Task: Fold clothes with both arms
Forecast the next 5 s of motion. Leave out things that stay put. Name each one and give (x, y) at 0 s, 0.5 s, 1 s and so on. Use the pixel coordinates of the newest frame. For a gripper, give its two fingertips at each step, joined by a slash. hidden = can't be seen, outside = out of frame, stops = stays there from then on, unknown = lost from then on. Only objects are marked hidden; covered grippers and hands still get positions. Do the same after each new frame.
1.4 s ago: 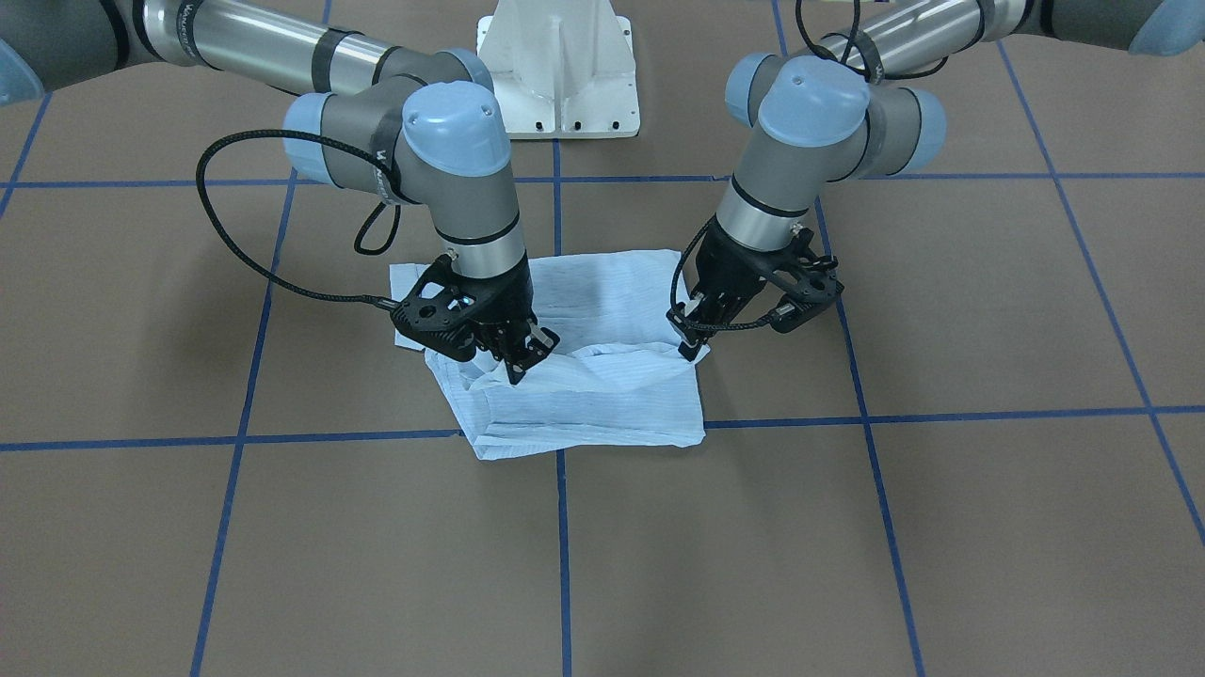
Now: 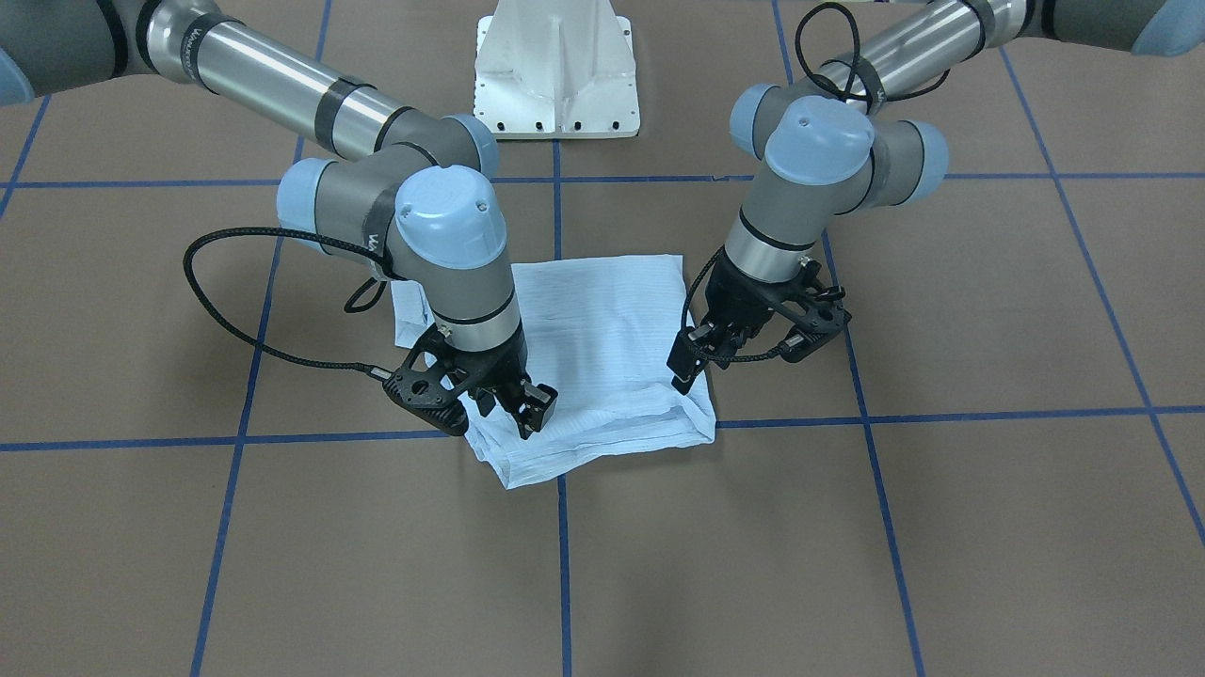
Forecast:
robot's left gripper: (721, 366)/(680, 391) (768, 373)/(716, 397) (929, 366)/(865, 374) (1155, 348)/(1077, 339) outside outside outside outside outside stops
robot's right gripper: (528, 436)/(483, 411) (520, 442)/(452, 417) (321, 469)/(241, 461) (52, 438)/outside outside outside outside outside outside outside outside

